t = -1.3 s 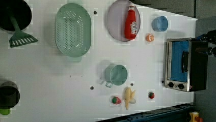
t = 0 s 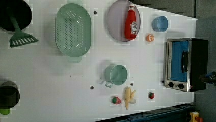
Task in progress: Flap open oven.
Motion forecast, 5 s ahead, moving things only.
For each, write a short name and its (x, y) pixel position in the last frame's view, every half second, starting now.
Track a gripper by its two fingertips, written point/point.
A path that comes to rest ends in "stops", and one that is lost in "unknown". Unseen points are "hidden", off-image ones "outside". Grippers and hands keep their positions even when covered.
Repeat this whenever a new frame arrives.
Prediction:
blue oven door with black handle: (180, 61) (180, 61) (180, 61) (180, 61) (180, 61) (180, 61) (179, 61) (176, 61) (170, 61) (164, 60) (162, 60)
robot gripper: (200, 80)/(200, 77) (198, 75)/(197, 72) (196, 71)/(194, 68) (193, 67)/(192, 65) (190, 65)/(189, 63) (186, 63)/(185, 62) (182, 62)/(182, 61) (175, 62)/(175, 60) (165, 62)/(165, 60) (154, 63)/(154, 61) (151, 62)/(151, 60)

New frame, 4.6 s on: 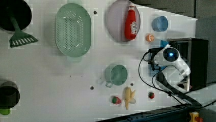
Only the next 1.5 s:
robot gripper: (153, 63)/(153, 61) (151, 62)/(151, 60) (151, 57)/(152, 54) (169, 49)/(168, 45)

